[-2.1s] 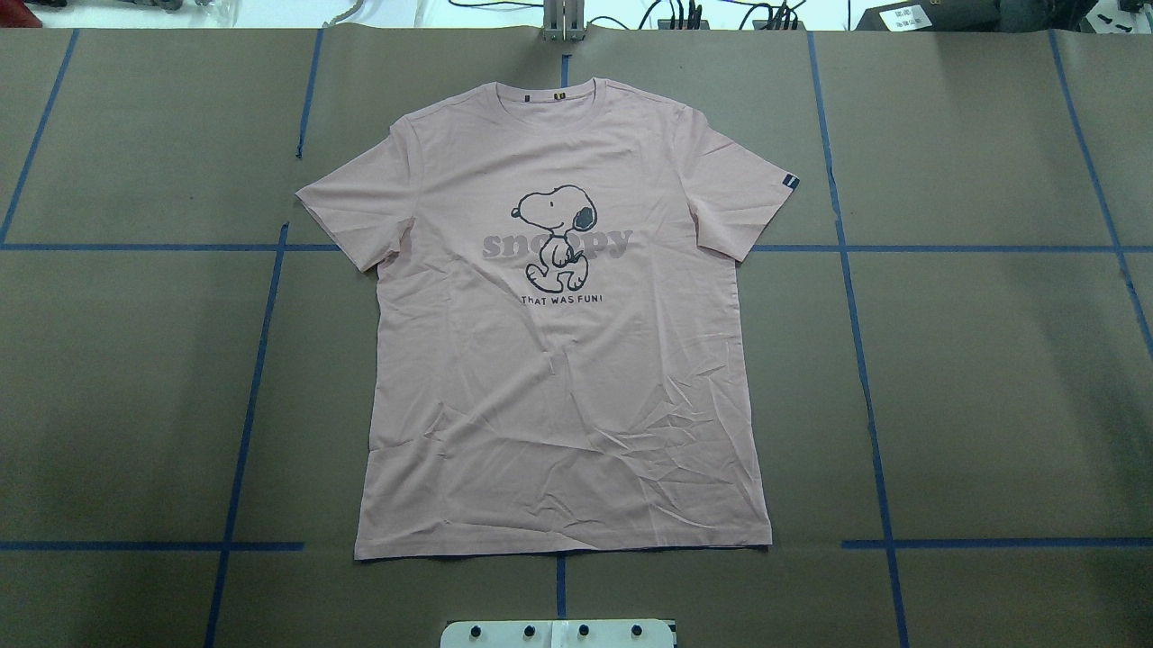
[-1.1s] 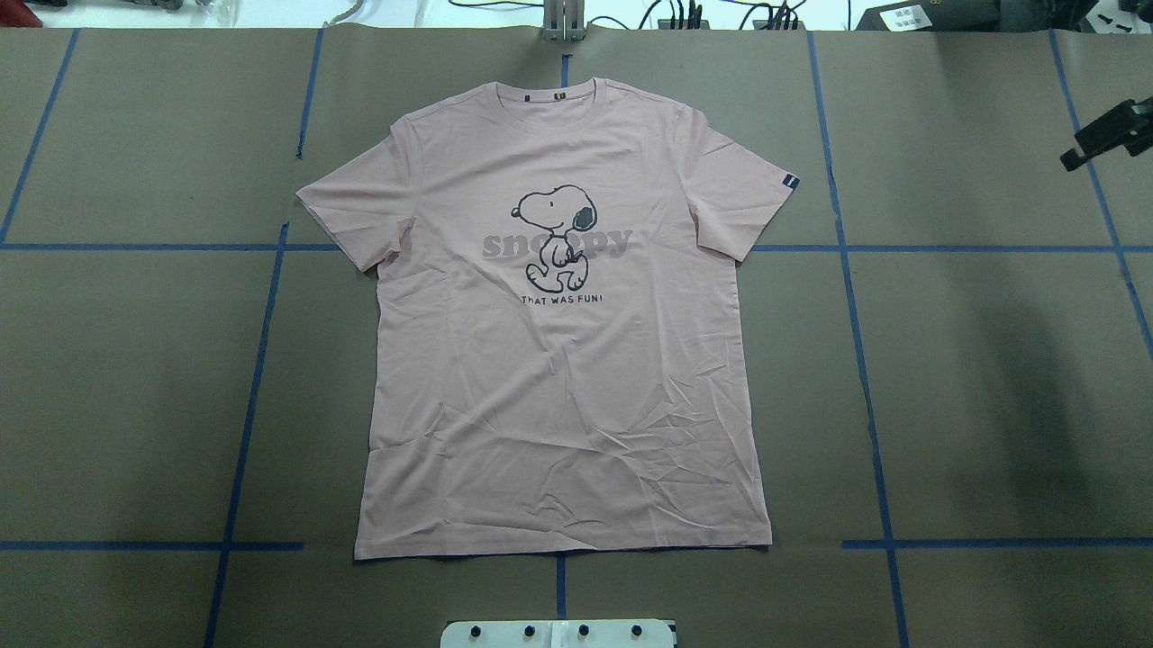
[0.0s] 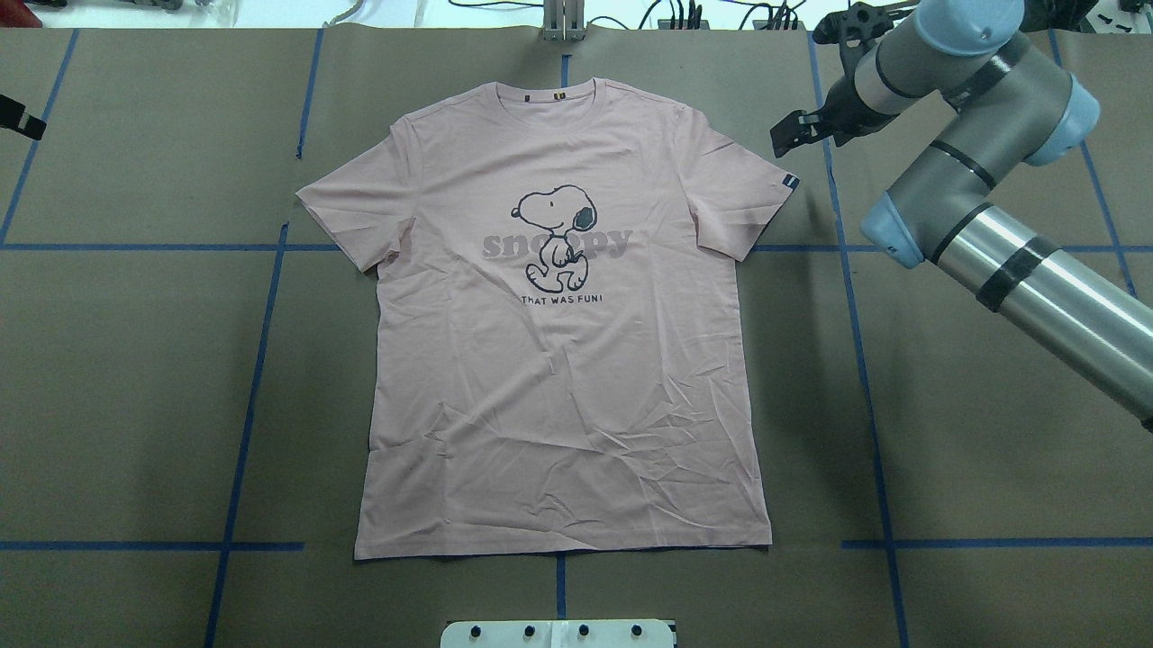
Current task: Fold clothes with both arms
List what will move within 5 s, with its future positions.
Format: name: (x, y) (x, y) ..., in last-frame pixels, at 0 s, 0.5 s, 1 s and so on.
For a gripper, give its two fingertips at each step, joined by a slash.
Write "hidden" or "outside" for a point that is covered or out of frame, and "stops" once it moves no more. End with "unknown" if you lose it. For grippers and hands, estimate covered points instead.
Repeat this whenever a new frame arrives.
robot's left gripper: outside/(42, 133) outside/(45, 130) outside/(44, 129) outside/(44, 127) outside/(43, 128) outside/(42, 129) outside/(40, 129) outside/(41, 128) outside/(44, 123) (20, 100)/(88, 107) (170, 140)/(237, 136)
robot's right gripper: (779, 152)/(835, 142) (762, 174)/(817, 164) (761, 181)/(815, 171) (765, 183)/(801, 176) (776, 179)/(779, 178) (742, 162)/(743, 161) (673, 174)/(674, 173) (634, 177)/(635, 177) (620, 181)/(638, 177) (586, 176)/(645, 175) (627, 195)/(695, 206)

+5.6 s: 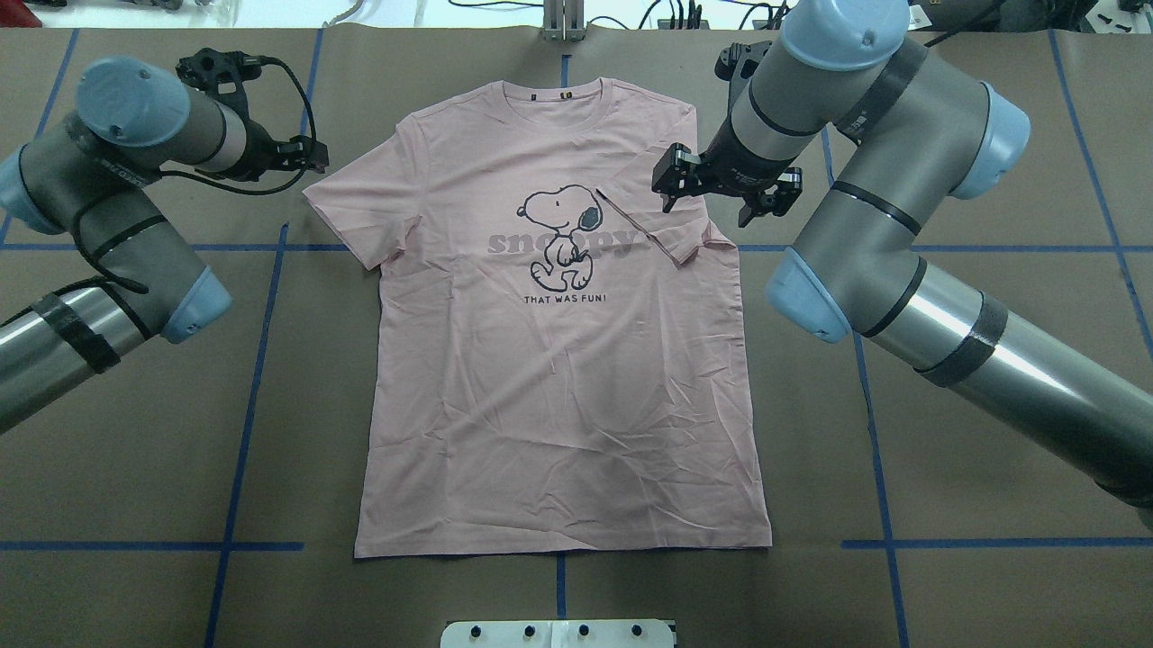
robot's left gripper: (263, 175)/(323, 169) (287, 192)/(344, 188) (293, 194)/(343, 190) (322, 193)/(323, 192) (346, 175)/(347, 175) (462, 164)/(462, 163) (499, 178)/(500, 178) (483, 186)/(523, 172) (407, 236)/(467, 218) (337, 268)/(403, 255) (331, 271)/(398, 259)
robot's right gripper: (667, 208)/(736, 221) (668, 207)/(737, 220) (667, 207)/(736, 221) (669, 208)/(739, 221) (673, 210)/(742, 224) (679, 214)/(747, 227) (680, 214)/(748, 227) (678, 225)/(747, 238) (673, 323)/(743, 337) (707, 454)/(777, 466) (729, 504)/(798, 511)

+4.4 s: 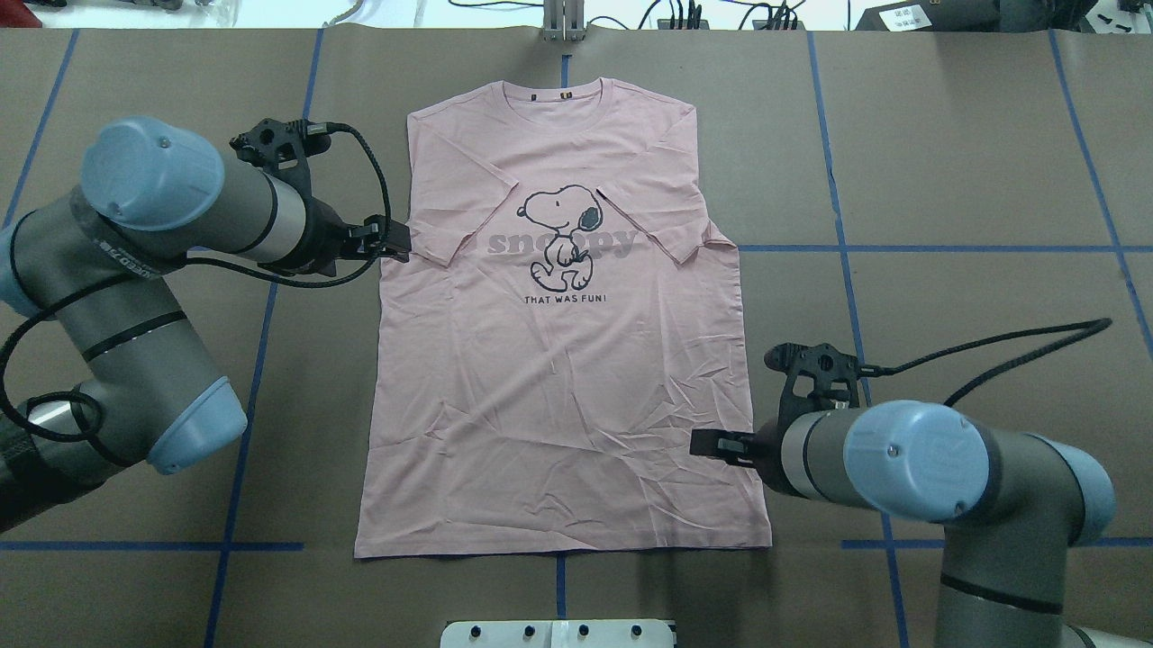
robot's left gripper: (340, 266)/(406, 253) (331, 271)/(398, 259) (333, 270)/(400, 259) (335, 270)/(402, 258) (337, 270)/(404, 259) (324, 293)/(390, 277) (298, 450)/(366, 426) (334, 574)/(403, 540) (340, 555)/(408, 520) stops
robot's right gripper: (702, 443)/(773, 455) (729, 502)/(798, 509) (727, 520)/(795, 526) (731, 532)/(784, 537) (752, 534)/(756, 534) (747, 529)/(749, 529) (739, 525)/(741, 525) stops

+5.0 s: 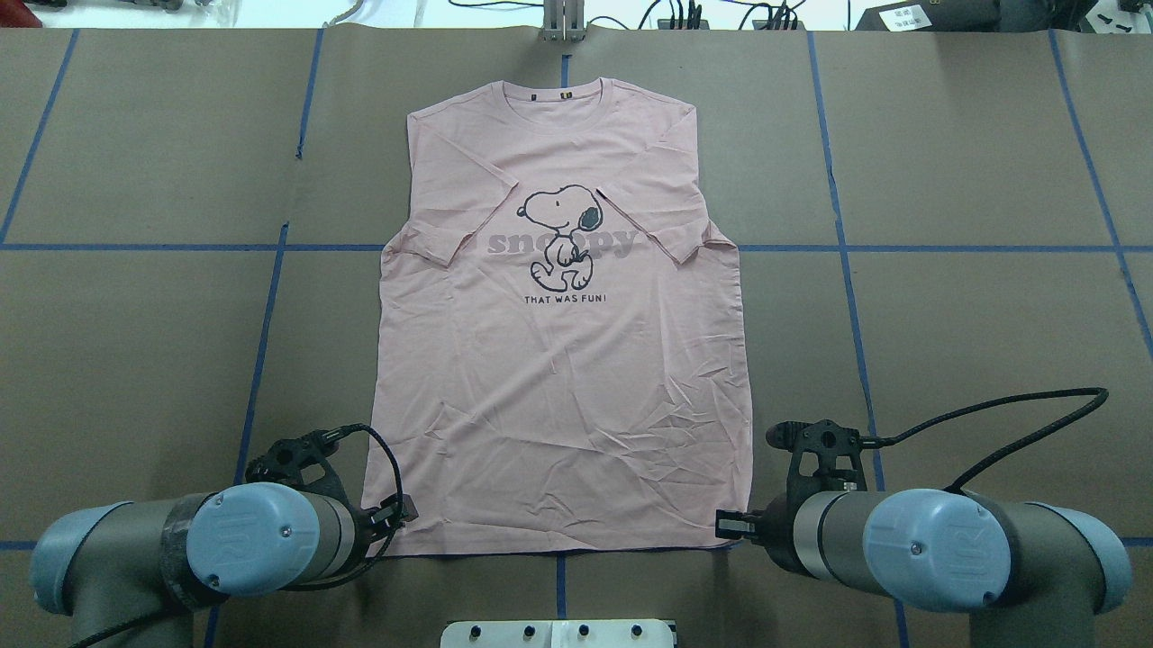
pink Snoopy T-shirt: (560, 329) (560, 329) (558, 333) (556, 337) (553, 341) (558, 374) (565, 412) (568, 418) (565, 359) (564, 324) (560, 310)
robot's left gripper: (339, 551)/(400, 519) (342, 550)/(397, 522) (357, 545)/(386, 530) (375, 538)/(376, 537) (375, 538)/(376, 538) (373, 549)/(374, 548) (359, 639)/(361, 639) (381, 565)/(383, 564) (368, 404)/(369, 404) (384, 292)/(385, 291) (369, 242)/(371, 242)
robot's right gripper: (736, 524)/(738, 524) (737, 524)/(738, 524) (737, 524)/(738, 524) (737, 523)/(738, 523) (744, 522)/(745, 522) (782, 561)/(784, 562) (822, 630)/(824, 630) (790, 519)/(792, 519) (748, 361)/(750, 362) (732, 251)/(733, 251) (735, 209)/(736, 209)

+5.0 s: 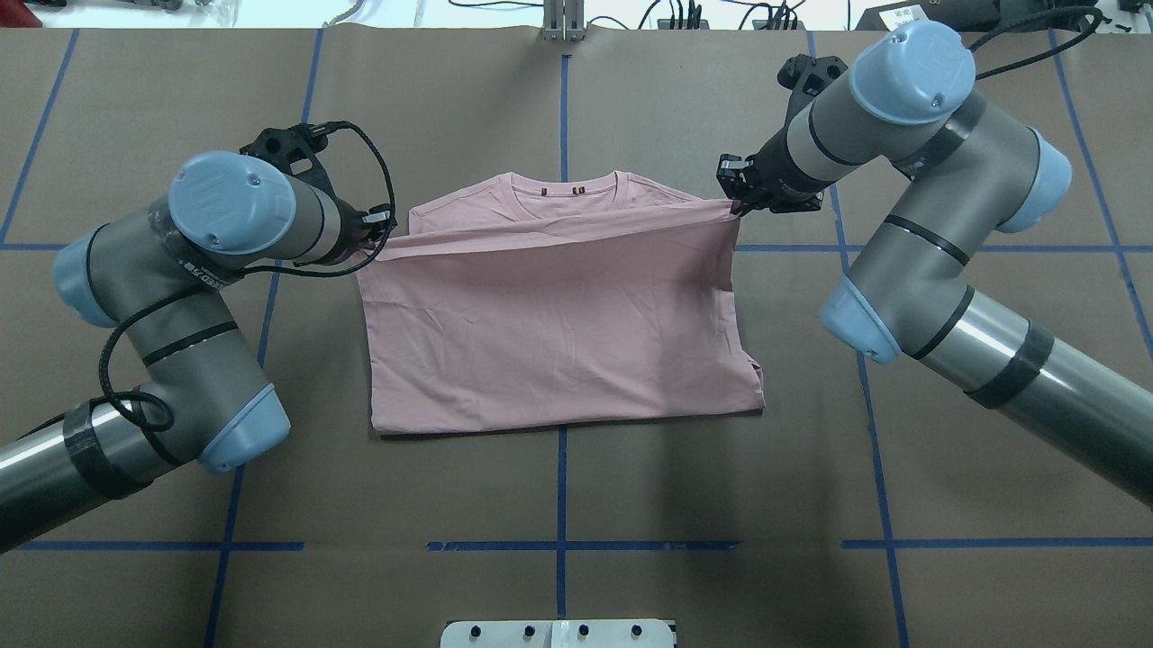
robot's left gripper: (369, 242)/(371, 241) (388, 209)/(389, 209) (394, 205)/(395, 204) (394, 205)/(395, 204) (394, 205)/(395, 204) (385, 209)/(402, 202) (362, 217)/(421, 192) (365, 213)/(426, 187) stops
robot's right gripper: (735, 209)/(736, 209) (721, 194)/(722, 194) (716, 187)/(717, 188) (714, 175)/(715, 175) (714, 174)/(716, 175) (704, 181)/(716, 185) (685, 183)/(742, 199) (705, 286)/(766, 302) (717, 356)/(779, 366) (720, 368)/(765, 374) (740, 367)/(743, 368)

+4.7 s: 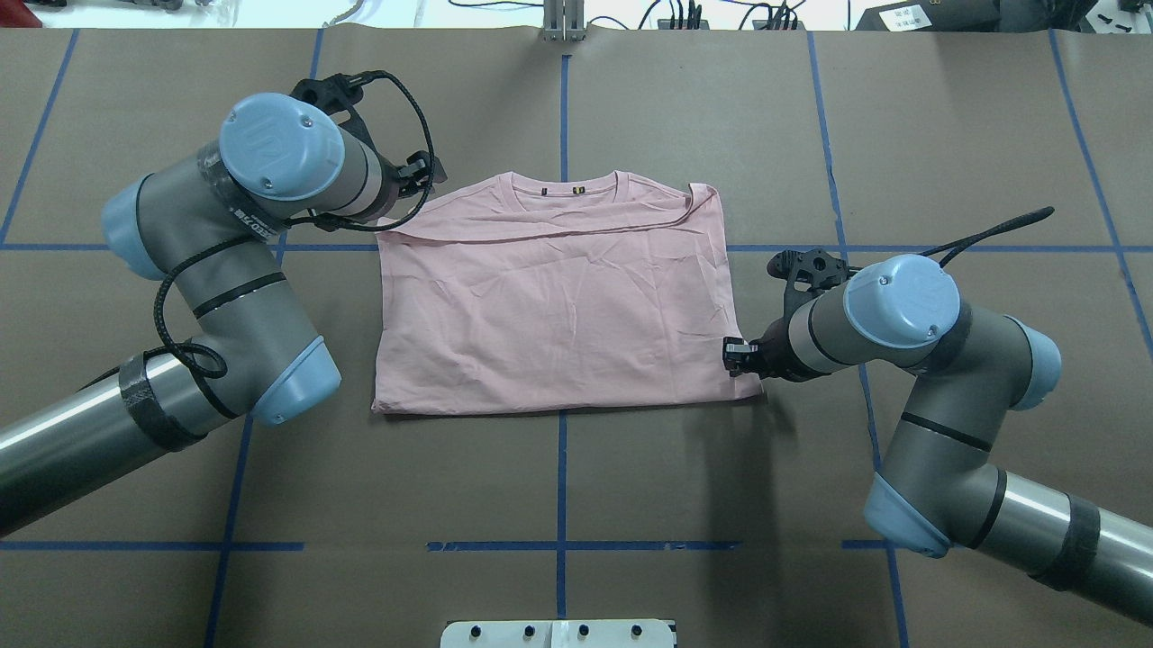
pink Snoopy T-shirt: (566, 301) (582, 316) (599, 331) (657, 417) (668, 445) (668, 445) (668, 445) (668, 445) (668, 445) (661, 437) (642, 425)
robot's left gripper: (367, 214)/(429, 187) (368, 214)/(430, 187) (376, 219)/(439, 192) (389, 243)/(455, 217) (409, 303)/(474, 275) (423, 424)/(485, 386) (434, 484)/(494, 444) (433, 481)/(487, 445) (446, 470)/(475, 450) (456, 441)/(458, 440) (426, 359)/(428, 358)
robot's right gripper: (733, 369)/(753, 372) (741, 366)/(742, 367) (779, 437)/(780, 438) (829, 581)/(830, 581) (804, 602)/(829, 606) (732, 507)/(809, 526) (726, 471)/(804, 493) stops

